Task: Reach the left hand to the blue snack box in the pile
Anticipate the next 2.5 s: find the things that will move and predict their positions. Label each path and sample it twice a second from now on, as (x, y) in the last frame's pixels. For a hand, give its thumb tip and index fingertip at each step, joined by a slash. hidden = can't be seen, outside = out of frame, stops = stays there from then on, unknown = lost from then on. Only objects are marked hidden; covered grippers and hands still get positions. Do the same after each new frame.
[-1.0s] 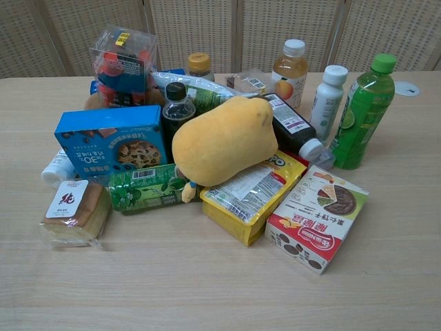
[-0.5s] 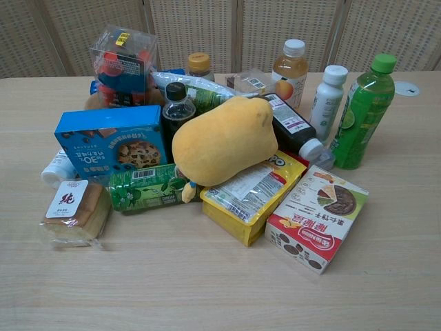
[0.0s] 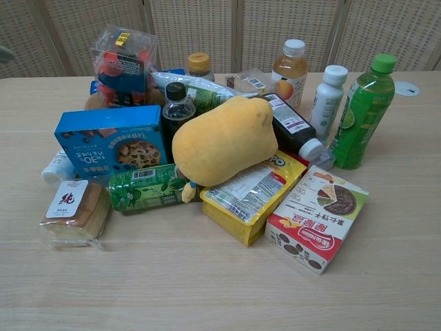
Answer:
blue cookie box: (112, 142) (112, 142) (112, 142) (112, 142) (114, 143) (110, 99)
dark bottle with black cap: (179, 123) (179, 123) (179, 123) (179, 123) (181, 123) (197, 122)
green and white snack bag: (198, 94) (198, 94) (198, 94) (198, 94) (201, 96) (205, 101)
left robot hand: (0, 131)/(14, 57) (35, 160)/(63, 84) (67, 173)/(95, 97) (87, 177)/(111, 101) (99, 165)/(104, 108) (99, 121)/(94, 59)

